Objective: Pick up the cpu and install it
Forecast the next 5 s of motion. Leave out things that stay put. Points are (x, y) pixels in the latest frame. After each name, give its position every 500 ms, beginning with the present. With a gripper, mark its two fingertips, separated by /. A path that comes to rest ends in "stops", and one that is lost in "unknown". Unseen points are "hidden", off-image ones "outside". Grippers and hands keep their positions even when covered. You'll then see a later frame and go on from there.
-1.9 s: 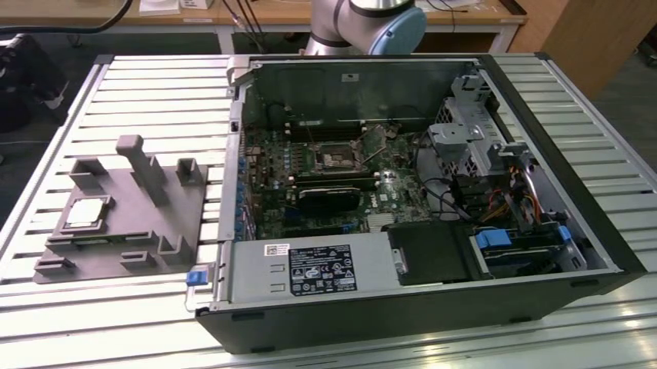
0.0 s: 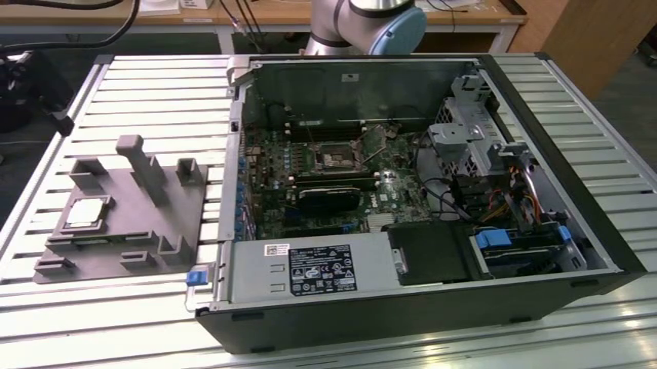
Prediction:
gripper: (72, 144)/(1, 147) (74, 146)/(3, 149) (76, 149)/(5, 151) (77, 151)/(6, 153) (78, 153)/(8, 156) (79, 155)/(10, 157) (81, 157)/(11, 159) (82, 159)/(13, 162) (84, 161)/(15, 164) (85, 163)/(16, 166) (85, 166)/(17, 169)

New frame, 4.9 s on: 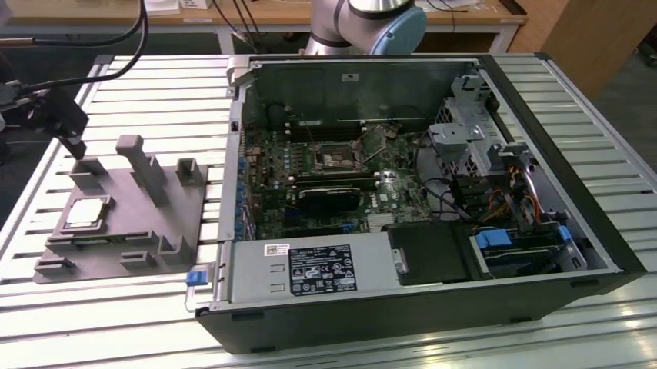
gripper: (85, 166)/(17, 168) (84, 170)/(16, 171) (87, 174)/(19, 176) (90, 178)/(23, 181) (93, 182)/(26, 185) (95, 184)/(29, 188) (97, 186)/(32, 190) (99, 188)/(34, 192) (101, 191)/(37, 194) (103, 194)/(39, 197) (105, 196)/(42, 200)

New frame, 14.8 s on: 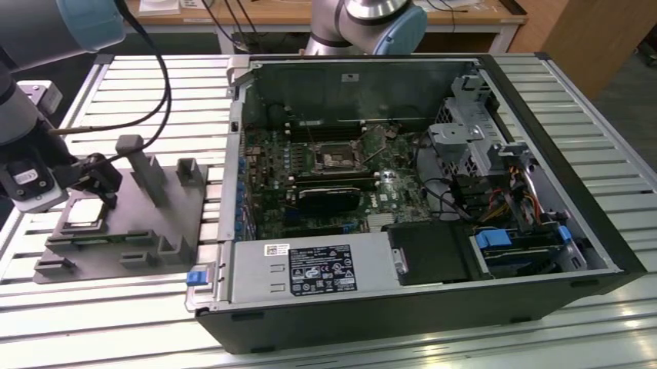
gripper: (117, 212)/(58, 216) (117, 213)/(59, 217) (118, 214)/(60, 218) (119, 216)/(62, 220) (120, 217)/(63, 222) (116, 218)/(63, 222) (115, 218)/(67, 222) (113, 218)/(70, 222) stops

